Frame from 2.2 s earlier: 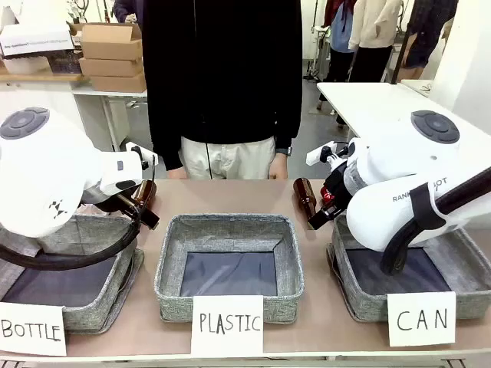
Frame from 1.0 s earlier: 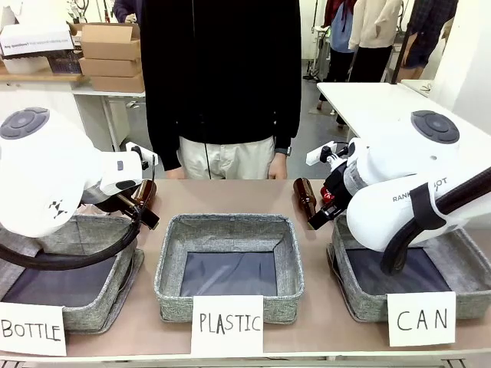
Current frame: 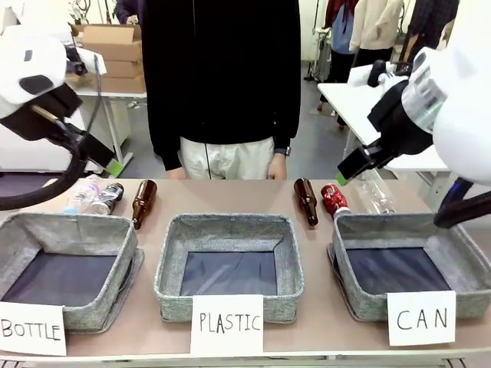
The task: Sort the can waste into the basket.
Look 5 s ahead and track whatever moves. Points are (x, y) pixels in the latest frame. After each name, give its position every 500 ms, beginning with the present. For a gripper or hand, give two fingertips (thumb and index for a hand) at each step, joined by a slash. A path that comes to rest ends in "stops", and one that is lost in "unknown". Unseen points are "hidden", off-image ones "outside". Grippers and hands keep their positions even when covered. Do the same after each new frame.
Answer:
brown glass bottle: (305, 200) (305, 200) (305, 200) (305, 200) (299, 195) (257, 118) (224, 26) (223, 25) (223, 24) (213, 34) (160, 97)
hand on the left: (185, 184)/(179, 195) (185, 184)/(179, 195) (185, 184)/(179, 195) (185, 184)/(179, 195) (184, 184)/(178, 195) (184, 184)/(178, 195) (185, 184)/(179, 195) (186, 184)/(180, 195) (185, 184)/(179, 195) (198, 113)/(199, 126) (174, 104)/(168, 119)
hand on the right: (269, 179)/(275, 188) (268, 179)/(274, 187) (268, 178)/(274, 185) (274, 180)/(286, 183) (286, 188)/(308, 191) (248, 119)/(264, 122) (217, 33)/(231, 27) (216, 31)/(229, 25) (216, 30)/(229, 24) (207, 41)/(218, 36) (213, 87)/(215, 98)
robot's left gripper: (115, 171)/(84, 153) (126, 158)/(104, 152) (49, 82)/(72, 115) (56, 69)/(82, 111) (39, 62)/(70, 105) (111, 141)/(99, 157) (122, 149)/(102, 155) (108, 145)/(89, 149) outside outside outside
robot's right gripper: (374, 166)/(339, 179) (357, 169)/(324, 165) (358, 138)/(349, 88) (358, 133)/(353, 79) (363, 134)/(357, 80) stops

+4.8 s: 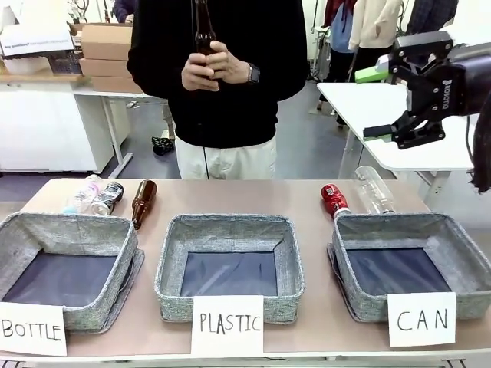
brown glass bottle: (205, 41) (108, 182) (66, 272) (75, 278) stops
black and green can: (107, 199) (107, 199) (107, 199) (107, 199) (107, 199) (107, 199) (109, 199) (111, 199) (120, 199) stops
large clear plastic bottle: (375, 192) (375, 192) (375, 192) (375, 192) (375, 192) (375, 192) (375, 192) (375, 192) (375, 192) (305, 114) (227, 30)
hand on the left: (209, 59)/(214, 74) (130, 176)/(106, 190) (112, 231)/(80, 240) (169, 180)/(159, 183) (178, 180)/(172, 188) (174, 183)/(168, 193) (177, 184)/(172, 194) (183, 184)/(177, 194) stops
hand on the right: (201, 50)/(210, 44) (238, 132)/(238, 145) (266, 173)/(269, 178) (266, 177)/(272, 184) (262, 177)/(268, 185) (260, 178)/(266, 185) (265, 173)/(270, 180) (272, 168)/(275, 173) (334, 185)/(359, 184) (287, 120)/(317, 118) (216, 44)/(238, 38)
robot's left gripper: outside outside outside outside (46, 97)/(25, 109) (108, 142)/(86, 152) (113, 158)/(90, 166) (126, 192)/(100, 197) (130, 200)/(108, 202) (126, 201)/(113, 201) (125, 201)/(113, 201)

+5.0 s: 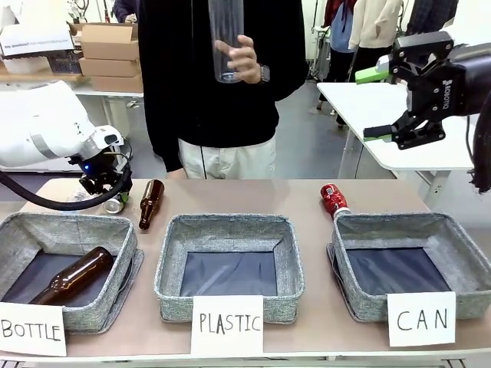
black and green can: (117, 197) (90, 157) (18, 156) (15, 164) (48, 172) (93, 179) (188, 180) (276, 194) (328, 204) (359, 206) (396, 225)
large clear plastic bottle: (227, 30) (226, 31) (227, 36) (221, 87) (225, 187) (229, 266) stops
hand on the left: (186, 184)/(180, 195) (186, 184)/(180, 195) (186, 184)/(180, 195) (184, 184)/(178, 195) (179, 182)/(173, 193) (173, 181)/(168, 191) (168, 184)/(162, 193) outside outside (183, 180)/(176, 189) (172, 187)/(145, 196)
hand on the right: (216, 44)/(238, 38) (215, 42)/(236, 41) (216, 46)/(238, 46) (214, 92)/(237, 97) (228, 154)/(247, 165) (243, 200)/(257, 215) (260, 184)/(267, 193) outside outside (259, 178)/(265, 186) outside
robot's left gripper: (125, 201)/(113, 201) (105, 164)/(92, 167) (32, 160)/(24, 162) (23, 171)/(15, 171) (107, 198)/(105, 194) (83, 186)/(80, 183) (148, 187)/(145, 182) (323, 222)/(321, 207) (295, 204)/(293, 192) (356, 217)/(358, 203) (405, 240)/(409, 225)
robot's right gripper: (363, 135)/(357, 81) (363, 134)/(357, 80) (363, 134)/(357, 80) (363, 134)/(357, 81) (377, 133)/(367, 83) (367, 135)/(360, 82) outside/(489, 123) outside outside stops

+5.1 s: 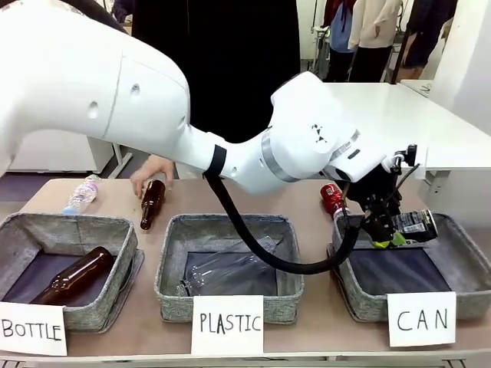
brown glass bottle: (152, 202) (170, 170) (210, 81) (207, 65) (191, 83) (146, 133) (102, 187) (58, 259) (52, 275) stops
black and green can: (404, 229) (386, 276) stops
hand on the left: (170, 188)/(139, 197) (182, 170)/(160, 179) (204, 78)/(213, 98) (211, 86)/(213, 95) (204, 88)/(188, 88) (162, 131)/(139, 133) (120, 179)/(90, 183) (75, 251)/(42, 252) (128, 184)/(116, 191) (160, 170)/(153, 178) (171, 184)/(165, 193)
hand on the right: outside outside (267, 180)/(272, 189) (264, 180)/(270, 189) (263, 180)/(269, 189) (263, 180)/(269, 189) (263, 180)/(269, 188) (264, 177)/(269, 181) (257, 177)/(263, 184) stops
robot's left gripper: (401, 245)/(406, 224) (397, 245)/(404, 217) (387, 237)/(394, 208) (262, 148)/(255, 134) (113, 127)/(101, 132) (99, 121)/(88, 134) stops
robot's right gripper: outside outside outside outside outside outside outside outside (437, 185)/(398, 163) (407, 185)/(368, 171) (388, 169)/(354, 164)

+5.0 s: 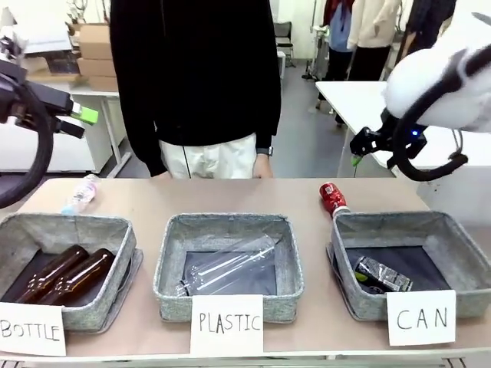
small water bottle with blue cap: (82, 195) (82, 195) (91, 194) (170, 129) (206, 55) (186, 242) (193, 267) stops
red can: (335, 201) (335, 201) (335, 201) (335, 201) (336, 201) (338, 199) (350, 179) (403, 201) (419, 235) (418, 234) (419, 249)
hand on the left: (171, 184)/(165, 193) (160, 164)/(155, 170) (119, 187)/(96, 182) (182, 134)/(161, 141) (220, 71)/(206, 73) (203, 225)/(181, 234) (210, 223)/(197, 239) (185, 158)/(185, 166) (170, 185)/(164, 195) (170, 186)/(164, 195) (176, 186)/(169, 195)
hand on the right: (254, 178)/(260, 186) (253, 178)/(259, 188) (257, 179)/(264, 189) (262, 179)/(268, 189) (263, 179)/(269, 189) (266, 179)/(272, 187) (269, 179)/(274, 187) (260, 180)/(266, 189) (254, 179)/(261, 189) (255, 180)/(262, 189) (259, 180)/(266, 189)
robot's right gripper: (388, 169)/(354, 164) (369, 186)/(340, 183) (358, 195)/(330, 194) (346, 209)/(321, 211) (335, 212)/(333, 212) (339, 212)/(329, 214) (349, 192)/(343, 193) (397, 221)/(390, 221) (411, 256)/(404, 256) (424, 250)/(397, 250) (419, 244)/(392, 241)

